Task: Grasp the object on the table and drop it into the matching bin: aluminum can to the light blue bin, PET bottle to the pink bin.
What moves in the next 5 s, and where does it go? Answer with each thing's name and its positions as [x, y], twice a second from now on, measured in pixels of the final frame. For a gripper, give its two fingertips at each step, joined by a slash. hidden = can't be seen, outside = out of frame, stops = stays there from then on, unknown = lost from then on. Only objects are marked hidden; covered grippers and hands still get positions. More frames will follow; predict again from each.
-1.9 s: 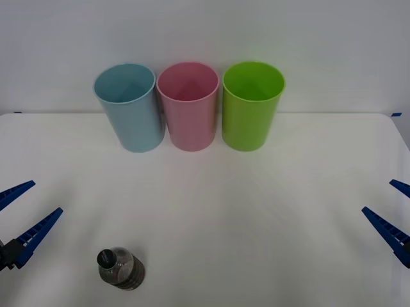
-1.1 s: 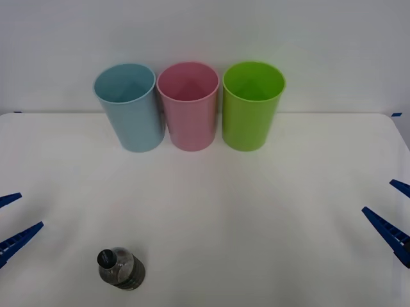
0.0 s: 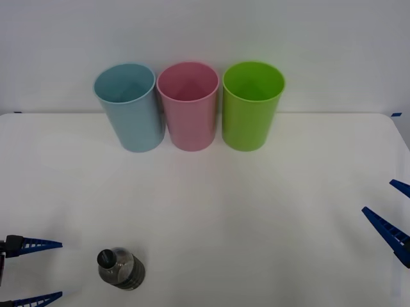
PET bottle with black cap: [121, 269] [121, 269] [121, 269] [121, 268] [121, 267] [121, 266] [113, 258] [104, 251] [90, 232] [70, 201] [78, 147]
robot's left gripper: [60, 293]/[60, 248] [77, 296]/[79, 250] [95, 301]/[95, 255] [122, 295]/[118, 251] [138, 285]/[131, 243] [139, 280]/[133, 244] [135, 265]/[133, 255] [123, 258]/[121, 248] [112, 234]/[109, 225] [92, 200]/[89, 193] [103, 146]/[98, 140]

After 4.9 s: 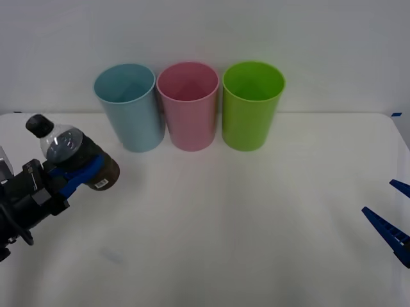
PET bottle with black cap: [76, 154] [93, 101] [126, 63] [159, 42] [181, 30] [182, 27] [182, 51] [187, 109] [193, 111] [192, 107] hidden
robot's left gripper: [101, 153]/[96, 147] [116, 97]/[109, 93] [148, 60]/[140, 58] [177, 38]/[168, 37] [195, 28]/[186, 26] [195, 24]/[186, 23] [201, 24]/[175, 21] [209, 25]/[172, 21] [199, 29]/[165, 26] [173, 42]/[141, 39] [139, 74]/[109, 65]

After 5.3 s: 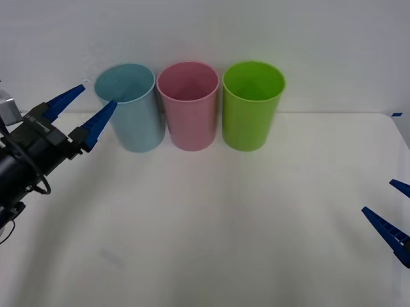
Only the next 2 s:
robot's left gripper: [111, 105]/[82, 90] [75, 153]/[48, 132] [46, 193]/[25, 167] [32, 232]/[14, 203] [27, 254]/[11, 223]

